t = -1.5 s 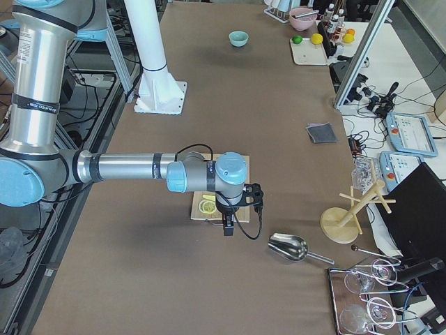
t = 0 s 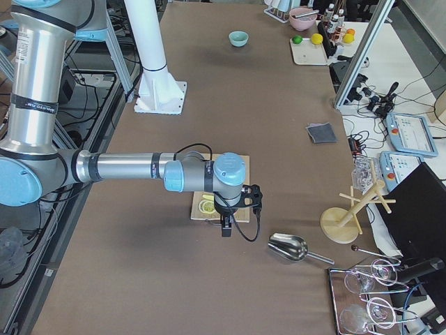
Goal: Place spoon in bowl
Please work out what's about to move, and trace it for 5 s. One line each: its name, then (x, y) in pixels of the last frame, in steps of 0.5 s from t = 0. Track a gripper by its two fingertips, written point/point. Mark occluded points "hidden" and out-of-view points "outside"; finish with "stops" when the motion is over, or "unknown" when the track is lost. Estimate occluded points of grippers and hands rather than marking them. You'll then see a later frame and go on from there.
robot's left gripper: outside outside outside outside outside outside outside outside/(246, 4) (248, 17)/(245, 21) (246, 26)/(243, 30) (243, 33)/(239, 37)
robot's right gripper: (224, 209)/(225, 232) (224, 209)/(225, 233) (225, 209)/(226, 233) (225, 208)/(227, 231) (225, 205)/(227, 228) (227, 203)/(229, 226) (227, 202)/(230, 225) (228, 198)/(231, 221) (229, 194)/(233, 217) stops

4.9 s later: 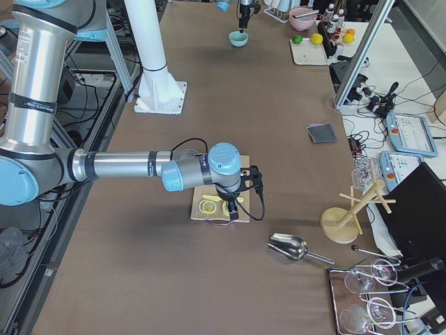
light green bowl: (238, 39) (242, 42) (245, 45) (247, 52) (245, 71) (239, 80) (233, 88) (227, 96) stops
white spoon: hidden hidden hidden (222, 180) (222, 180) (222, 180) (222, 180) (222, 180) (224, 178) (226, 175) (227, 167)
robot's left gripper: (244, 32)/(240, 36) (241, 37)/(239, 39) (242, 39)/(242, 39) (247, 50)/(247, 50) (242, 76)/(242, 76) (231, 88)/(231, 88) (228, 90)/(228, 91) (226, 92)/(226, 92) (225, 92)/(225, 93) (226, 92)/(226, 93) (227, 85)/(226, 90)
robot's right gripper: (228, 192)/(233, 215) (228, 192)/(233, 215) (230, 190)/(234, 212) (239, 168)/(240, 189) (234, 158)/(236, 177) (228, 160)/(231, 176) (225, 163)/(229, 177) (226, 168)/(232, 180) (228, 176)/(229, 180) (228, 178)/(229, 181) (237, 164)/(238, 166)

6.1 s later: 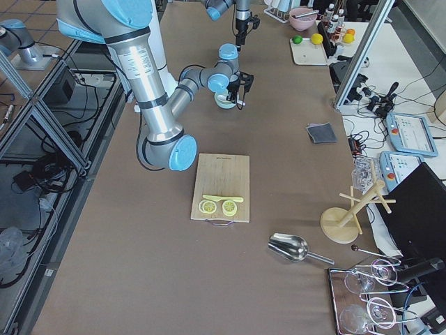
robot's left gripper: (242, 48)/(238, 54) (243, 47)/(239, 52) (244, 46)/(240, 52) (249, 39)/(244, 46) (251, 22)/(245, 28) (249, 5)/(244, 10) stops
robot's right gripper: (235, 100)/(234, 102) (234, 98)/(233, 100) (238, 95)/(233, 103) (244, 106)/(240, 119) (242, 136)/(241, 151) (237, 161)/(239, 178) (234, 180)/(238, 200) (228, 186)/(232, 208) (224, 192)/(228, 215) (223, 200)/(227, 223) (223, 201)/(227, 224)

